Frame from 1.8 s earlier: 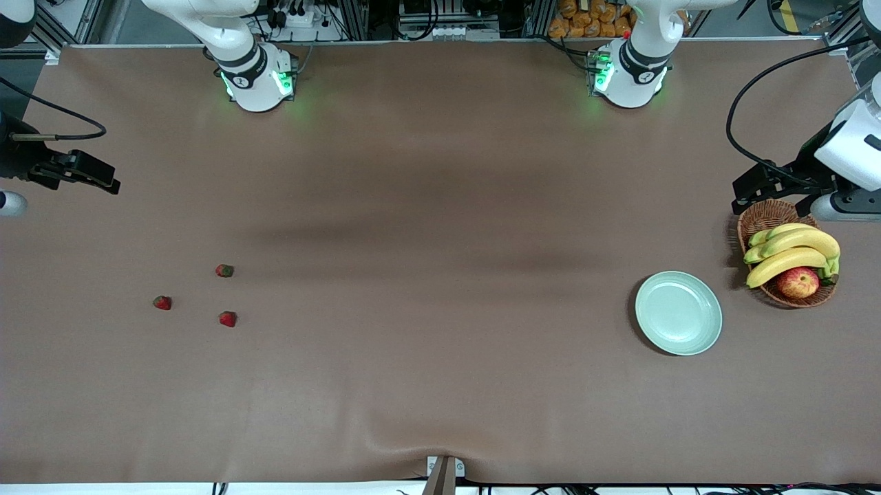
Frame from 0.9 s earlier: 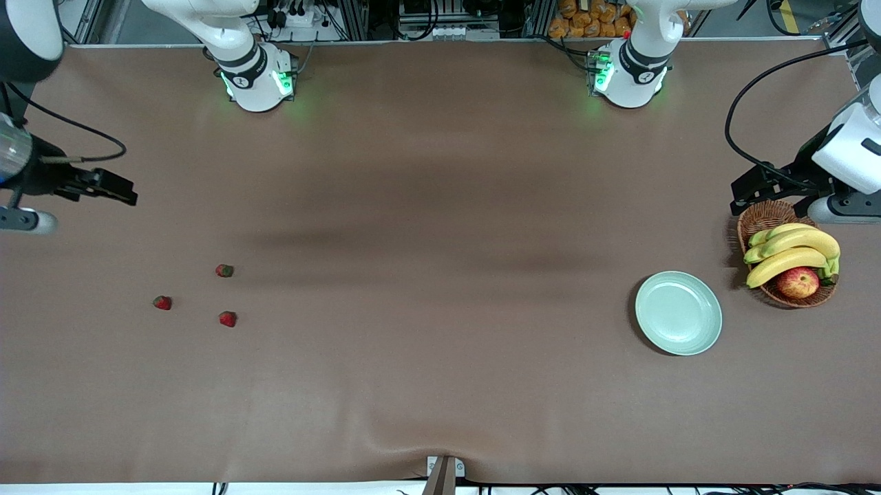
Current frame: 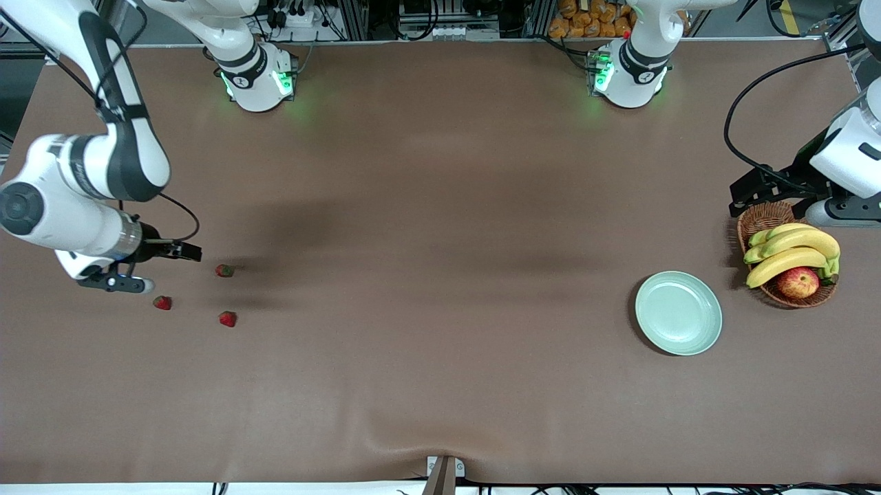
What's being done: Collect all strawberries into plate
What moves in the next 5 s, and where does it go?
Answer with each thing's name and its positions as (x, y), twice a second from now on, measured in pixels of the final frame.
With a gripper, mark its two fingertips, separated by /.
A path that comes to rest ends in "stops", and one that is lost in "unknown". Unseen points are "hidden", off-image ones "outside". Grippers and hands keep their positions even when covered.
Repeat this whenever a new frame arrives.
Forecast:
red strawberry: (224, 271) (224, 271) (224, 271) hidden hidden hidden hidden hidden (382, 284) (442, 283) (467, 270)
robot's left gripper: (733, 213)/(791, 214) (733, 213)/(790, 214) (732, 214)/(790, 215) (731, 215)/(788, 216) (729, 216)/(786, 217) (729, 215)/(785, 216) (727, 217)/(783, 218) (725, 218)/(781, 219) (718, 221)/(772, 223) (692, 225)/(744, 228) (641, 228)/(690, 232)
robot's right gripper: (158, 252)/(197, 256) (183, 266)/(217, 271) (196, 269)/(228, 276) (200, 269)/(232, 276) (205, 266)/(236, 273) (215, 269)/(231, 273) (217, 271)/(230, 274) (275, 280)/(288, 284) (379, 286)/(392, 291) (441, 279)/(454, 283) (457, 266)/(470, 270)

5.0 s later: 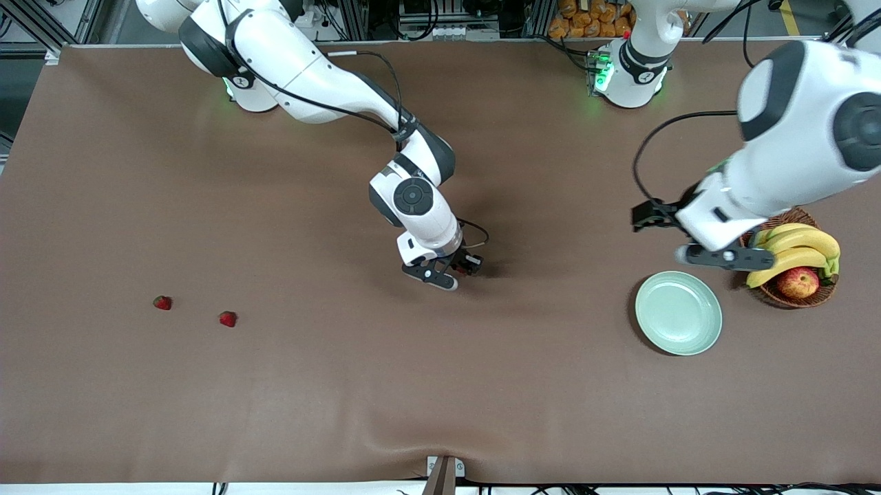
robot's left gripper: (637, 228)/(686, 232) (600, 234)/(647, 239) (564, 246)/(609, 248) (514, 259)/(556, 260) (465, 270)/(504, 272) (444, 274)/(480, 278) (445, 276)/(477, 280) (450, 276)/(476, 280) (456, 275)/(476, 278) stops
robot's right gripper: (457, 266)/(470, 271) (458, 268)/(480, 276) (411, 295)/(443, 311) (292, 296)/(331, 310) (199, 310)/(239, 311) (192, 327)/(232, 317) (188, 336)/(226, 324) (202, 331)/(238, 320) (205, 328)/(241, 318) (211, 327)/(238, 319) (212, 326)/(235, 320)

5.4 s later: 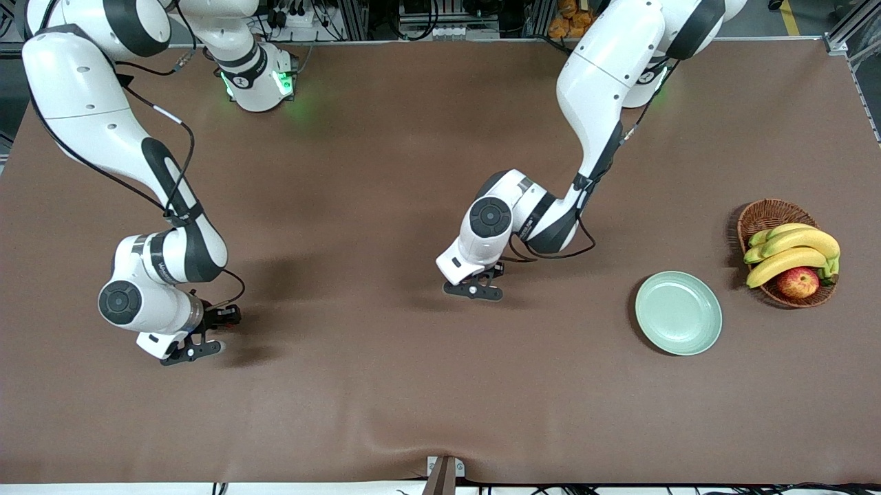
red strawberry: hidden (230, 319) (232, 318) (282, 310) (308, 307) hidden hidden hidden (468, 323) stops
robot's left gripper: (462, 275)/(475, 276) (483, 285)/(497, 287) (554, 305)/(569, 308) (634, 309)/(649, 312) (658, 313)/(672, 318) (651, 315)/(675, 323) (638, 319)/(676, 333) (591, 314)/(630, 324) (528, 307)/(566, 314) (496, 308)/(535, 310) (474, 312)/(513, 316)
robot's right gripper: (214, 325)/(235, 319) (219, 322)/(237, 317) (226, 321)/(238, 318) (272, 312)/(283, 310) (335, 303)/(347, 303) (414, 304)/(425, 307) (459, 310)/(469, 316) (429, 314)/(457, 331) (337, 309)/(374, 323) (232, 311)/(273, 319) (158, 312)/(198, 310)

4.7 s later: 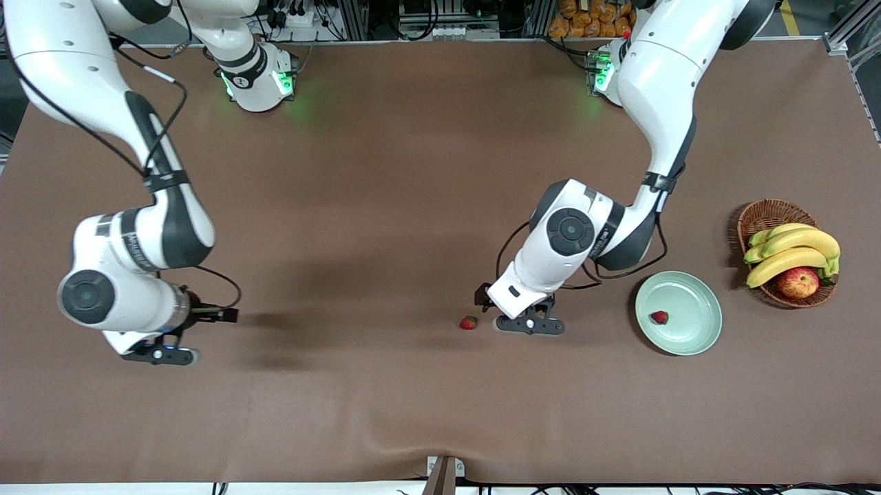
red strawberry: hidden (162, 302) (162, 302) (162, 302) (162, 302) (162, 302) (186, 300) (235, 295) (284, 290) (352, 285) (409, 290)
robot's left gripper: (484, 309)/(523, 312) (471, 318)/(509, 322) (455, 325)/(491, 331) (453, 325)/(479, 330) (456, 327)/(475, 330) (455, 325)/(472, 328) (458, 327)/(470, 329) (471, 339)/(483, 341) (522, 351)/(535, 353) (598, 354)/(612, 356) (662, 346)/(675, 350)
robot's right gripper: (189, 312)/(230, 316) (141, 313)/(179, 303) (151, 312)/(185, 295) (142, 310)/(176, 292) (141, 311)/(174, 293) (148, 311)/(174, 297) (158, 308)/(168, 302) (192, 307)/(202, 299) (268, 297)/(279, 291) (356, 286)/(368, 283) (421, 292)/(433, 292)

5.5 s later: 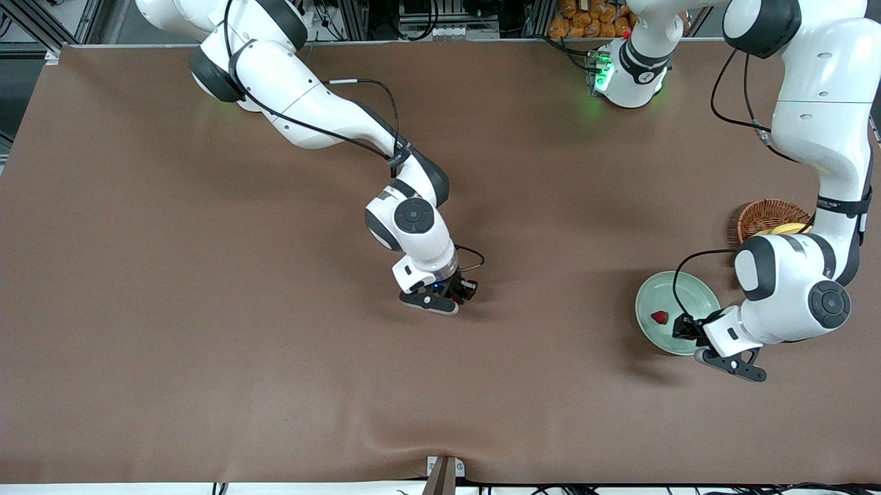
robot's left gripper: (676, 334)/(696, 341) (647, 333)/(683, 346) (590, 330)/(626, 340) (523, 315)/(560, 321) (473, 306)/(511, 315) (435, 294)/(471, 303) (436, 295)/(463, 303) (441, 296)/(464, 303) (447, 296)/(464, 301) (453, 301)/(465, 304) (479, 310)/(492, 312)
robot's right gripper: (449, 297)/(461, 300) (420, 308)/(455, 316) (331, 314)/(373, 317) (224, 308)/(271, 303) (106, 258)/(158, 252) (64, 200)/(119, 195) (59, 172)/(115, 168) (50, 162)/(106, 160) (35, 165)/(92, 164) stops

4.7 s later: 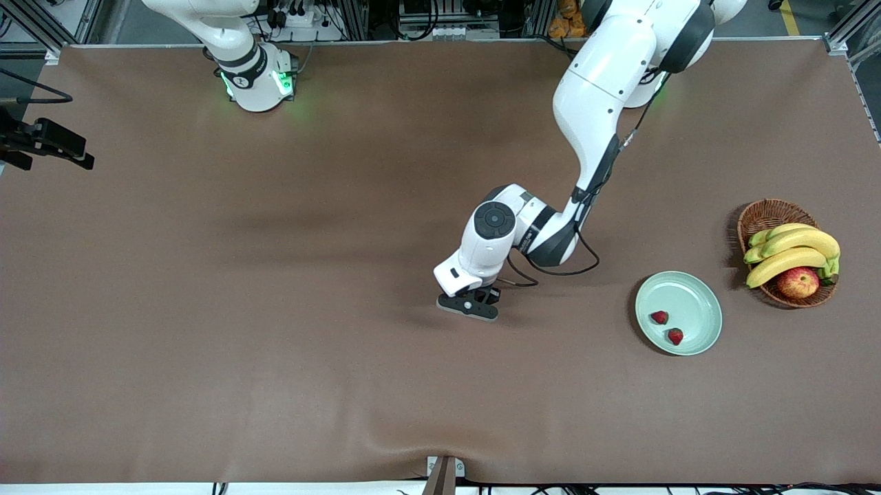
red strawberry: hidden hidden hidden hidden (686, 304) hidden (655, 290) stops
robot's left gripper: (457, 302)/(469, 305) (504, 318)/(518, 321) (594, 329)/(608, 332) (666, 308)/(680, 311) (677, 304)/(690, 308) (664, 304)/(696, 316) (675, 326)/(717, 342) (696, 328)/(743, 345) (702, 278)/(757, 295) (742, 218)/(803, 231) (768, 169)/(835, 177)

